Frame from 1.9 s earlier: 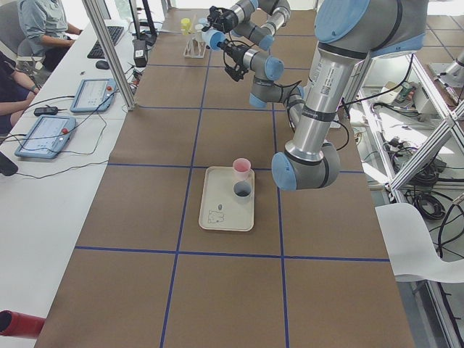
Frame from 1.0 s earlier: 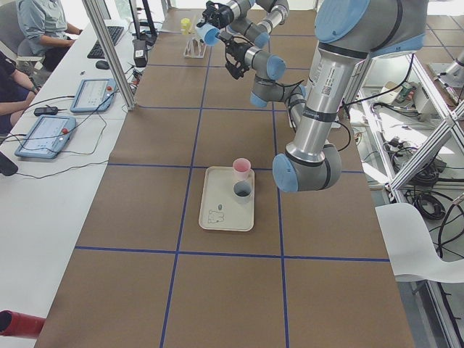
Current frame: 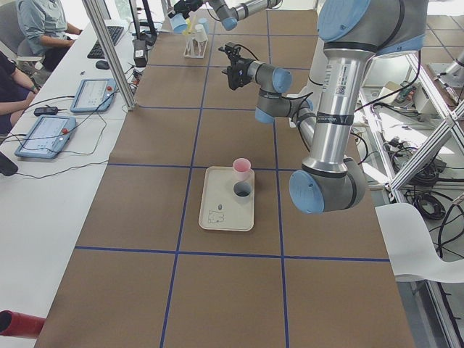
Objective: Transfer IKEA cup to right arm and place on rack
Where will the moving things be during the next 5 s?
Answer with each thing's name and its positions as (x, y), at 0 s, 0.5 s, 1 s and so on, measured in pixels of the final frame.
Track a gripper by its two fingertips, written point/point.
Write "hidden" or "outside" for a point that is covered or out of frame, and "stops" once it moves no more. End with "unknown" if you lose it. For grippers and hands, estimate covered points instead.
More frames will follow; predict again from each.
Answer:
light blue cup: (178, 23) (177, 18) (175, 13) (177, 15) (180, 18) (183, 22) (184, 25) (184, 27) stops
robot's left gripper: (222, 71)/(220, 50) (214, 86)/(212, 64) (214, 102)/(211, 80) (214, 105)/(212, 84) (215, 105)/(213, 84) (216, 105)/(214, 83) (216, 105)/(214, 84) (216, 104)/(214, 83) (216, 104)/(214, 83) (217, 107)/(215, 86) (216, 136)/(217, 116)
robot's right gripper: (169, 18)/(171, 24) (167, 19)/(170, 17) (168, 15)/(169, 10) (169, 16)/(170, 10) (174, 21)/(175, 15) (178, 25)/(178, 19) (179, 27)/(180, 21) (180, 24)/(180, 18) (180, 22)/(180, 15) (179, 20)/(179, 12) (181, 12)/(180, 6)

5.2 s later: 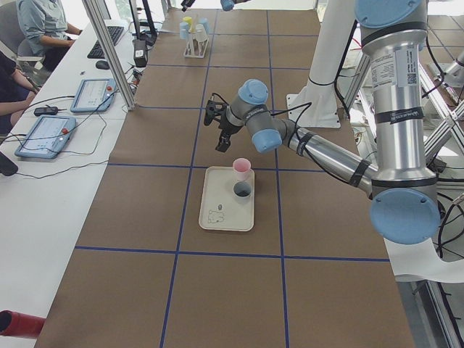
grey cup: (243, 192) (243, 192) (243, 192) (243, 192) (243, 192) (238, 189) (229, 182) (199, 149) (169, 115) (168, 88) (172, 70)
robot's left gripper: (218, 150)/(221, 130) (225, 184)/(231, 165) (228, 202)/(233, 183) (235, 205)/(241, 187) (241, 206)/(246, 190) (246, 196)/(247, 195) (228, 189)/(228, 189) (190, 164)/(190, 164) (177, 119)/(177, 119) (178, 89)/(177, 89) (182, 70)/(182, 70)
robot's right gripper: (183, 11)/(182, 7) (184, 11)/(184, 10) (186, 10)/(185, 10) (186, 12)/(185, 11) (186, 12)/(185, 12) (186, 12)/(185, 12) (185, 11)/(184, 12) (186, 17)/(186, 20) (183, 20)/(186, 27) (184, 31)/(189, 42) (187, 34)/(192, 47)

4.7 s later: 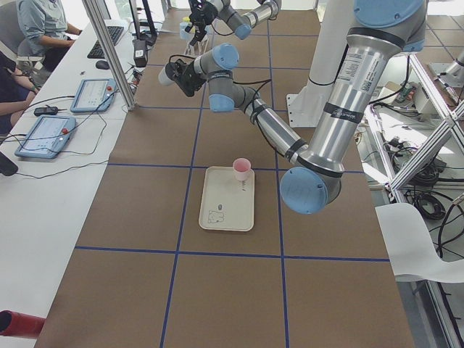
grey cup: (167, 75) (176, 66) (184, 56) (192, 47) (195, 47) (199, 46) (201, 45) (203, 45) (203, 43) (199, 40) (196, 36)
robot's left gripper: (178, 81)/(178, 80) (186, 63)/(185, 62) (195, 54)/(194, 53) (201, 51)/(201, 51) (206, 51)/(205, 51) (208, 49)/(207, 49) (211, 50)/(210, 49) (211, 49)/(211, 49) (212, 49)/(211, 48) (218, 52)/(207, 46) (220, 53)/(207, 46)
robot's right gripper: (186, 33)/(191, 45) (188, 34)/(192, 48) (189, 30)/(194, 47) (192, 31)/(198, 50) (194, 34)/(199, 53) (194, 36)/(199, 54) (194, 36)/(199, 54) (195, 38)/(199, 55) (195, 40)/(199, 53) (194, 38)/(198, 52) (184, 30)/(188, 43)

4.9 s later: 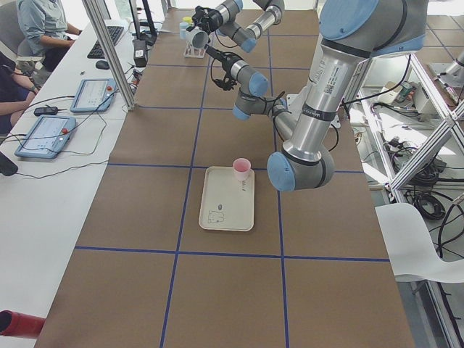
grey cup: (196, 37) (193, 34) (189, 31) (191, 29) (195, 26) (199, 24) (199, 26) (199, 28) (199, 30) stops
robot's left gripper: (220, 53)/(206, 46) (223, 62)/(211, 52) (226, 77)/(218, 60) (228, 101)/(222, 81) (228, 118)/(223, 98) (227, 120)/(223, 100) stops
robot's right gripper: (187, 32)/(191, 46) (180, 25)/(182, 35) (180, 26)/(182, 32) (182, 27)/(183, 26) (188, 25)/(189, 21) (193, 22)/(193, 17) (194, 23)/(194, 18) (194, 25)/(194, 20) (194, 27)/(194, 21) (194, 29)/(194, 23) (195, 31)/(195, 25)

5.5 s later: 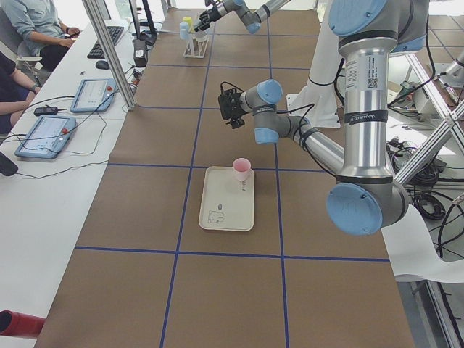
robot's left gripper: (227, 123)/(222, 102) (227, 123)/(222, 102) (227, 123)/(222, 103) (227, 123)/(222, 102) (229, 129)/(226, 109) (229, 154)/(228, 134) (233, 169)/(235, 151) (240, 174)/(242, 157) (244, 176)/(246, 162) (244, 178)/(245, 169) (244, 174)/(244, 174)

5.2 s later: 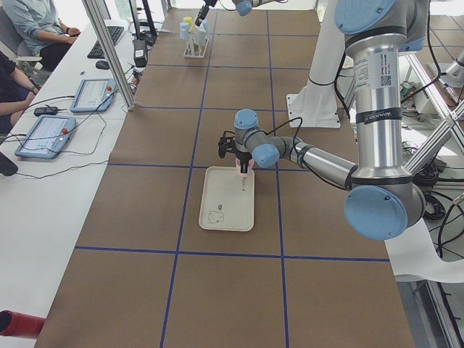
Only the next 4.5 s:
pink cup: (244, 165) (221, 141) (201, 118) (196, 97) (191, 77) (190, 61) (196, 57) (203, 53) (205, 50) (206, 49)
robot's left gripper: (244, 171)/(244, 171) (228, 151)/(228, 151) (203, 122)/(203, 121) (195, 98)/(195, 97) (194, 78)/(194, 77) (198, 66)/(197, 66) (205, 60)/(204, 59) (210, 57)/(210, 56) stops
robot's right gripper: (197, 27)/(196, 25) (197, 27)/(196, 26) (196, 30)/(197, 33) (194, 32)/(198, 39) (193, 29)/(197, 42) (192, 31)/(196, 48) (193, 37)/(197, 54) (194, 40)/(198, 56) stops

